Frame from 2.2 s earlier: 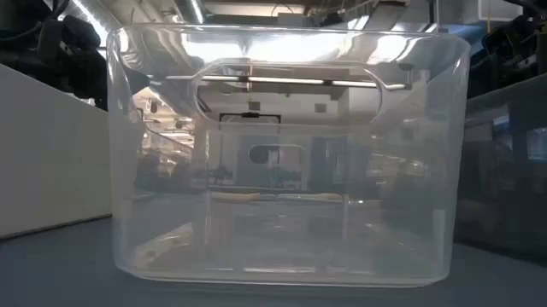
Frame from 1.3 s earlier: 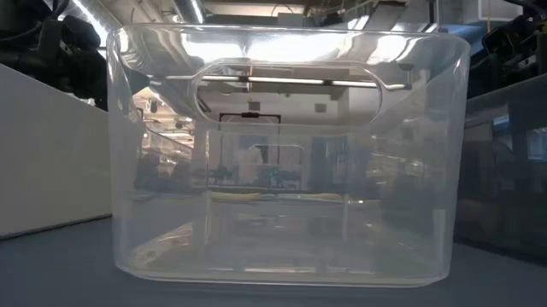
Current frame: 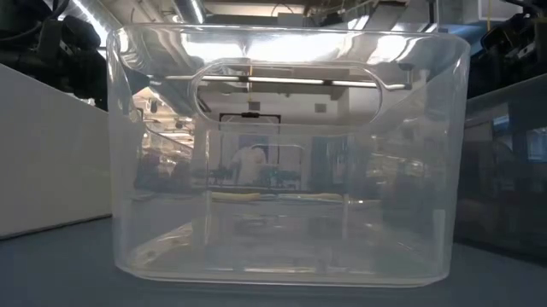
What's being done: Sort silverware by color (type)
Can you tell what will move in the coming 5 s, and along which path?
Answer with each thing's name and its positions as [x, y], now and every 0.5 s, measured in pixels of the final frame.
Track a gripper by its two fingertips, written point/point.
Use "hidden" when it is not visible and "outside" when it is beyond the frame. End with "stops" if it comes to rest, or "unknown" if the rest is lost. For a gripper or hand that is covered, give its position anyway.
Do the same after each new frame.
robot's right gripper: [431, 80]/[428, 83] [431, 55]/[423, 72] [422, 38]/[428, 54] [430, 84]/[449, 91] [443, 138]/[466, 139] [450, 170]/[472, 166] [447, 189]/[467, 183] [451, 198]/[470, 191] [469, 216]/[489, 209] [470, 216]/[480, 212] [470, 216]/[479, 213]

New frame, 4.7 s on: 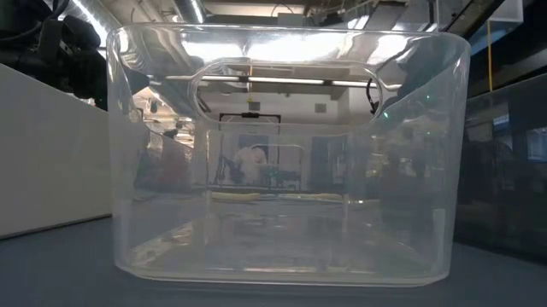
yellow-handled knife: hidden hidden hidden hidden hidden hidden hidden hidden hidden [432, 92] [509, 57]
robot's right gripper: [470, 216]/[479, 212] [470, 216]/[479, 213] [470, 212]/[479, 209] [469, 201]/[478, 197] [477, 208]/[485, 204] [482, 215]/[486, 214] [482, 207]/[485, 206] [463, 182]/[465, 181] [434, 141]/[436, 141] [478, 87]/[479, 88] outside

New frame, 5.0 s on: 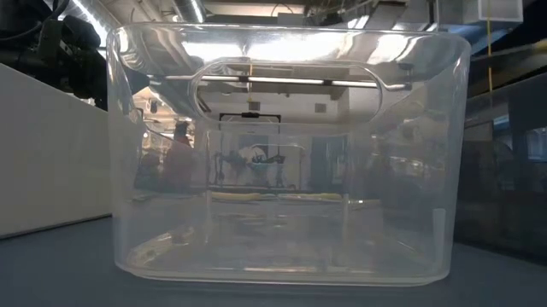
yellow-handled knife: [509, 57] [511, 74] [512, 90] [513, 107] [511, 104] [511, 104] [511, 177] stops
robot's left gripper: [148, 80]/[148, 80] [148, 80]/[148, 80] [148, 80]/[148, 80] [148, 80]/[148, 80] [148, 80]/[148, 80] [148, 80]/[148, 80] [148, 80]/[148, 80] [149, 74]/[147, 70] [150, 53]/[146, 45] [160, 48]/[157, 39] [180, 79]/[178, 72]
robot's right gripper: outside outside outside outside outside outside outside outside outside/[540, 26] outside/[499, 14] [492, 1]/[472, 23]

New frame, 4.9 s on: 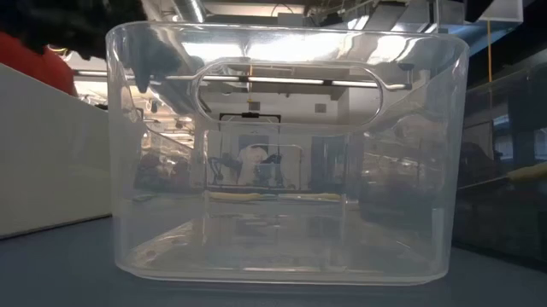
robot's left gripper: [182, 68]/[179, 60] [156, 113]/[151, 109] [132, 150]/[125, 149] [121, 179]/[113, 181] [120, 190]/[112, 192] [114, 198]/[105, 200] [109, 204]/[99, 206] [105, 205]/[103, 206] [128, 190]/[126, 190] [164, 163]/[163, 163] [220, 94]/[221, 94]
robot's right gripper: outside/[475, 22] outside/[450, 19] outside/[434, 9] stops

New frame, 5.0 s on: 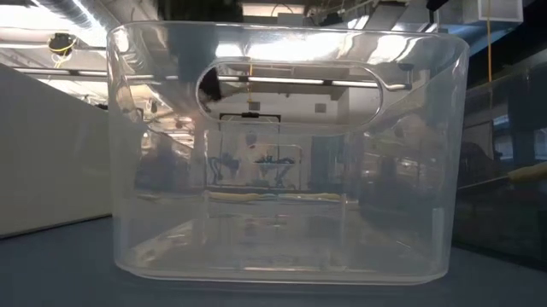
yellow-handled knife: [188, 101] [96, 53] [94, 65] [93, 77] hidden hidden hidden hidden hidden hidden hidden
robot's left gripper: [220, 94]/[221, 94] [208, 38]/[209, 36] [153, 21]/[154, 19] [114, 76]/[115, 75] [86, 106]/[88, 105] [69, 121]/[72, 120] [66, 122]/[73, 120] [58, 120]/[66, 117] [76, 75]/[83, 66] [143, 81]/[148, 72] [196, 67]/[200, 60]
robot's right gripper: outside/[435, 10] outside/[435, 10] outside/[435, 10] outside/[433, 8] outside/[433, 8] outside/[433, 8] outside/[433, 8] outside/[433, 8] [471, 9]/[447, 22] [454, 37]/[434, 46] [433, 65]/[416, 71]

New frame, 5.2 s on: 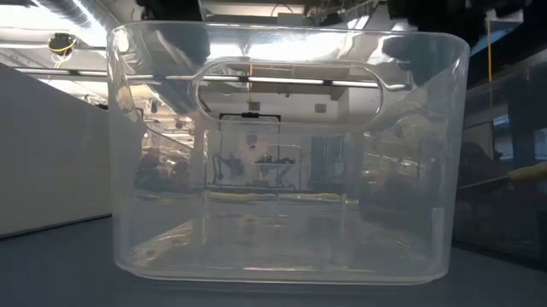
robot's left gripper: [206, 63]/[210, 57] [217, 72]/[219, 68] [219, 76]/[221, 73] [219, 76]/[221, 73] [219, 76]/[221, 73] [219, 76]/[221, 73] [219, 76]/[221, 73] [218, 71]/[220, 68] [203, 55]/[205, 50] [186, 30]/[186, 23] [181, 25]/[181, 18]
robot's right gripper: [448, 92]/[427, 97] [444, 162]/[424, 160] [451, 192]/[430, 187] [452, 208]/[431, 202] [453, 215]/[432, 208] [455, 216]/[436, 211] [451, 215]/[443, 213] [450, 215]/[442, 213] [440, 208]/[432, 206] [422, 194]/[415, 192] [398, 175]/[392, 172]

